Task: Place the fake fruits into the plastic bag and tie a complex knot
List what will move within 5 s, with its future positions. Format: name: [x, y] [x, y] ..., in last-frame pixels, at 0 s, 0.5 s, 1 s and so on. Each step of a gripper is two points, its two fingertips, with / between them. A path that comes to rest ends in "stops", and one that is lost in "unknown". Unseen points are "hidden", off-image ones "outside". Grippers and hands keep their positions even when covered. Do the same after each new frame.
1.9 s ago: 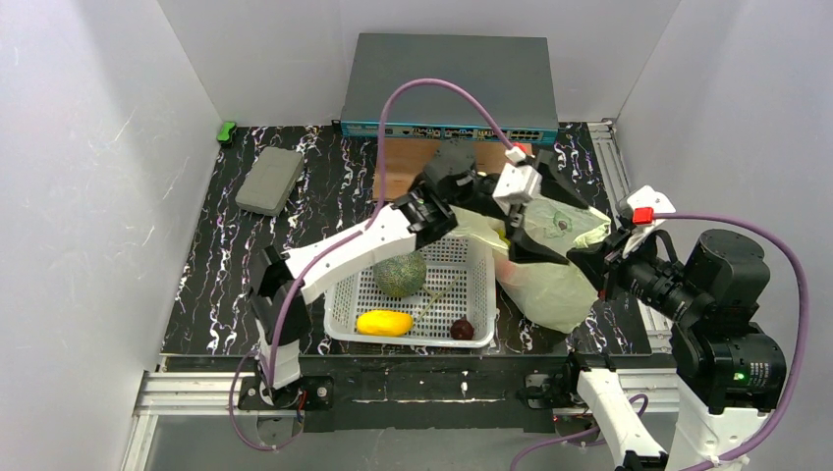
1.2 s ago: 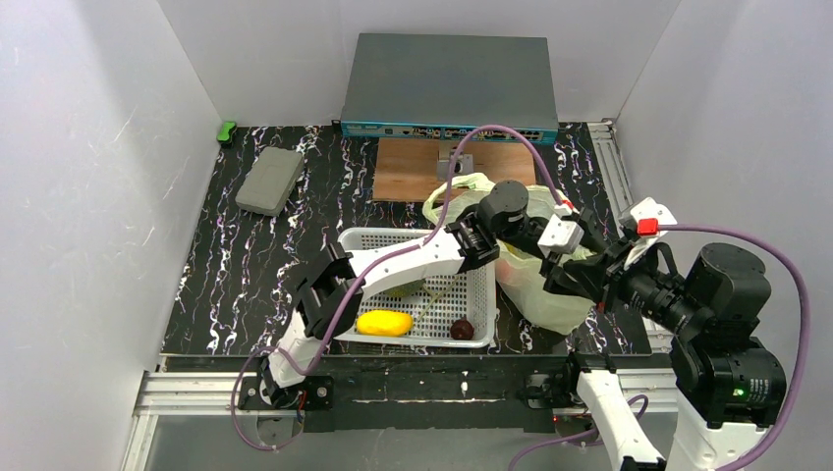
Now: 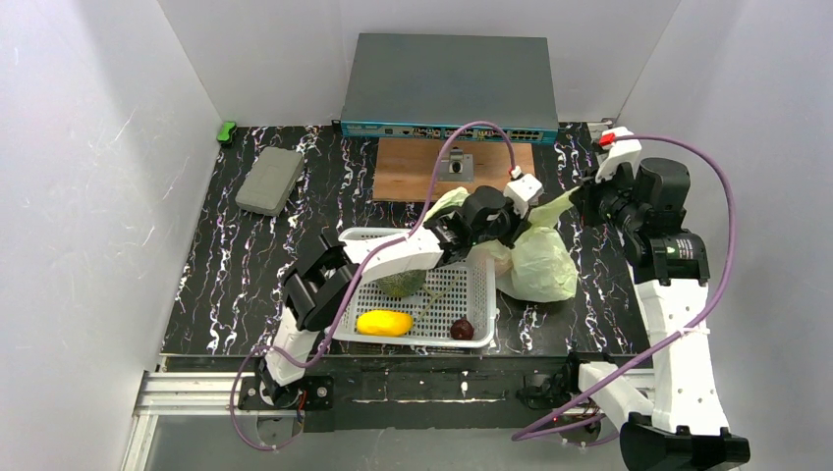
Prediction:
light green plastic bag: [527, 254] [527, 257] [519, 254] [514, 249] [513, 247] [513, 249] [512, 252] stops
robot's left gripper: [528, 223]/[528, 223] [513, 237]/[528, 258] [520, 193]/[533, 228] [412, 173]/[433, 205] [426, 206]/[430, 212] [443, 210]/[443, 210] [450, 197]/[450, 197] [434, 181]/[434, 181] [391, 178]/[403, 206] [435, 207]/[434, 242] [463, 218]/[463, 223]
robot's right gripper: [574, 194]/[574, 194] [568, 229]/[568, 229] [566, 227]/[566, 227] [553, 219]/[596, 203] [523, 210]/[557, 181] [446, 216]/[465, 176] [419, 207]/[434, 180] [461, 226]/[467, 216] [462, 238]/[462, 238] [462, 244]/[462, 244] [464, 245]/[464, 245]

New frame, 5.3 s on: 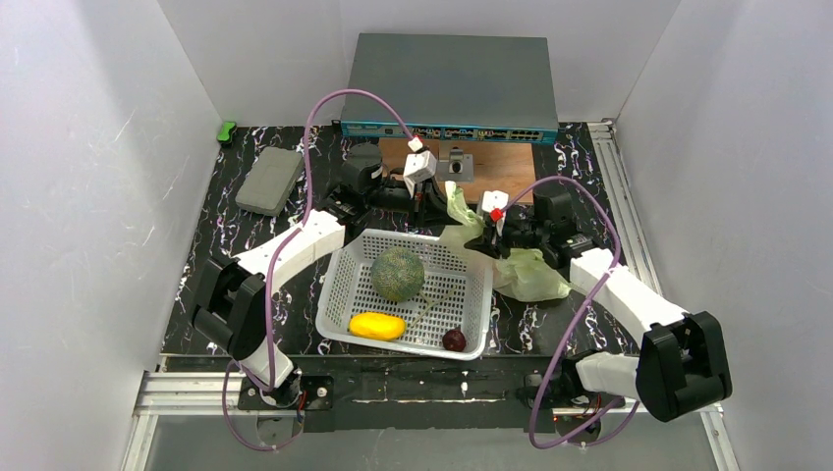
robot's left gripper: [464, 222]/[464, 222] [453, 215]/[453, 215] [443, 209]/[443, 209] [444, 209]/[444, 209] [448, 209]/[448, 209] [460, 229]/[460, 229] [478, 240]/[478, 240] [435, 226]/[435, 226] [434, 236]/[434, 236] [440, 227]/[440, 227] [443, 227]/[443, 227]
robot's right gripper: [464, 245]/[467, 235] [519, 206]/[541, 166] [578, 238]/[597, 212] [528, 272]/[542, 233] [511, 244]/[515, 232] [509, 219]/[509, 219] [502, 226]/[502, 226] [552, 239]/[552, 239] [548, 237]/[548, 237] [546, 237]/[574, 219] [533, 231]/[562, 227]

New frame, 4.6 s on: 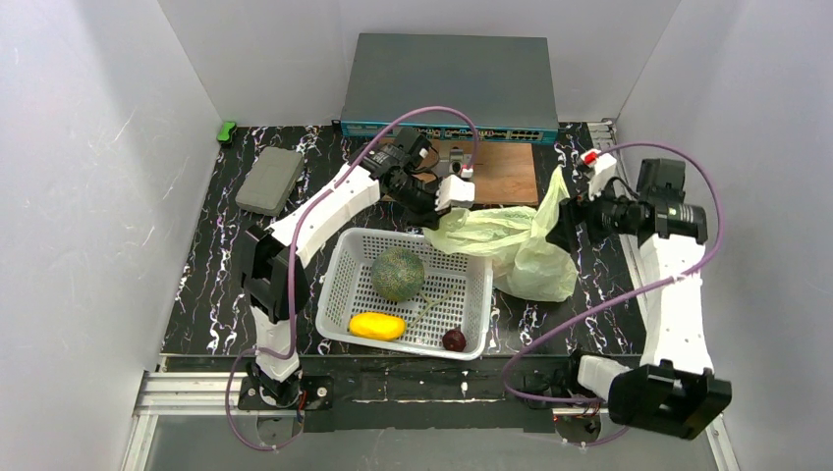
robot's left gripper: [440, 227]/[440, 227] [443, 227]/[443, 227] [446, 228]/[446, 228] [452, 222]/[451, 235] [455, 221]/[455, 221] [482, 242]/[482, 242] [490, 239]/[490, 239] [498, 241]/[498, 243] [456, 190]/[455, 210] [475, 188]/[474, 207] [486, 213]/[486, 213]
robot's right gripper: [546, 237]/[574, 219] [533, 232]/[562, 227] [521, 221]/[550, 220] [529, 218]/[529, 218] [519, 223]/[519, 223] [507, 223]/[507, 223] [498, 240]/[508, 224] [503, 228]/[504, 227] [505, 226]/[505, 226] [506, 227]/[506, 227] [513, 216]/[513, 216]

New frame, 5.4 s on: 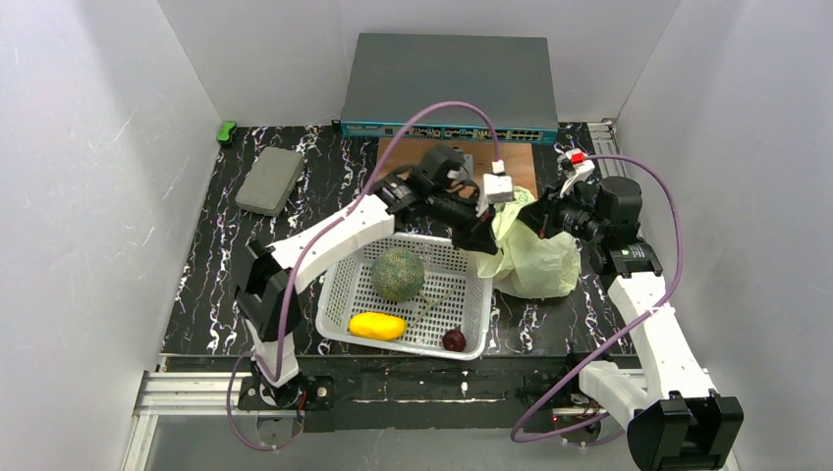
light green plastic bag: [530, 252] [532, 250] [536, 255] [538, 257] [537, 257] [531, 264] [522, 270] [523, 272] [526, 273] [519, 272] [516, 267]
robot's left gripper: [498, 251]/[498, 251] [505, 224]/[505, 224] [511, 233]/[511, 233] [512, 235]/[512, 235] [513, 234]/[513, 234] [525, 237]/[525, 237] [523, 237]/[523, 237] [522, 240]/[522, 240] [522, 239]/[522, 239] [520, 241]/[520, 241] [512, 244]/[512, 244]
robot's right gripper: [517, 209]/[517, 209] [520, 219]/[520, 219] [511, 224]/[531, 223] [551, 183]/[558, 181] [540, 221]/[545, 218] [510, 244]/[521, 235] [491, 233]/[503, 225] [532, 211]/[548, 201] [538, 234]/[542, 233] [500, 246]/[510, 240] [493, 233]/[508, 226]

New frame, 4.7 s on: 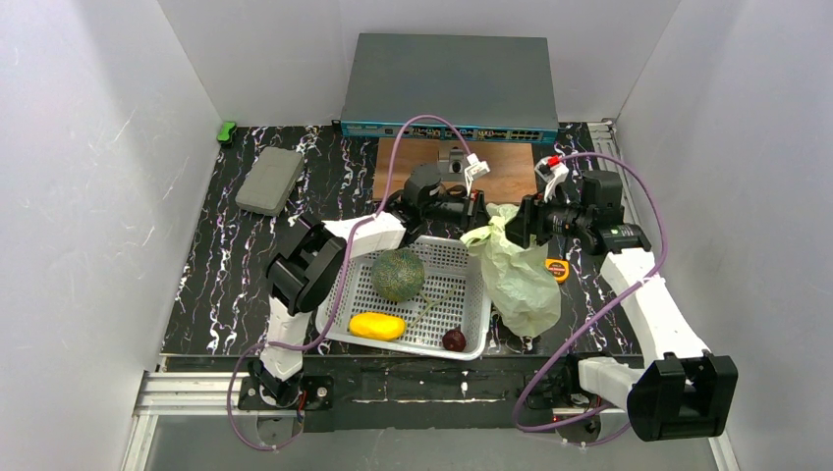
robot's left gripper: [508, 244]/[508, 244] [526, 225]/[526, 225] [528, 244]/[528, 244] [532, 248]/[532, 248] [530, 243]/[530, 243] [528, 240]/[528, 240] [522, 242]/[522, 242] stops
robot's right gripper: [494, 232]/[509, 225] [494, 213]/[512, 204] [495, 229]/[518, 215] [502, 244]/[531, 223] [532, 243]/[551, 233] [524, 264]/[535, 260] [535, 242]/[535, 242] [525, 238]/[531, 236] [531, 250]/[555, 240] [518, 271]/[532, 269] [493, 246]/[506, 243]

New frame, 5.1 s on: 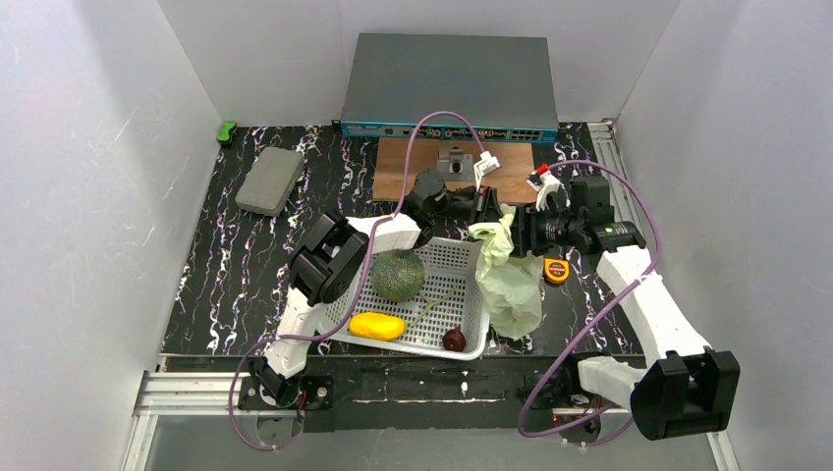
light green plastic bag: [509, 275] [508, 276] [512, 280] [516, 281] [518, 281] [521, 281] [523, 281] [524, 280] [524, 278] [509, 273] [496, 262]
robot's left gripper: [520, 244]/[520, 244] [519, 247]/[519, 247] [518, 259]/[518, 259] [517, 257]/[517, 257] [518, 257]/[518, 257] [520, 258]/[520, 258] [521, 261]/[521, 261] [527, 257]/[527, 257] [526, 253]/[526, 253] [526, 253]/[526, 253] [517, 239]/[517, 239]
robot's right gripper: [493, 246]/[506, 243] [493, 238]/[508, 232] [495, 236]/[513, 230] [522, 246]/[540, 237] [531, 253]/[541, 249] [526, 243]/[528, 242] [522, 224]/[522, 224] [515, 228]/[517, 228] [545, 226]/[566, 225] [521, 267]/[536, 267] [483, 237]/[497, 235]

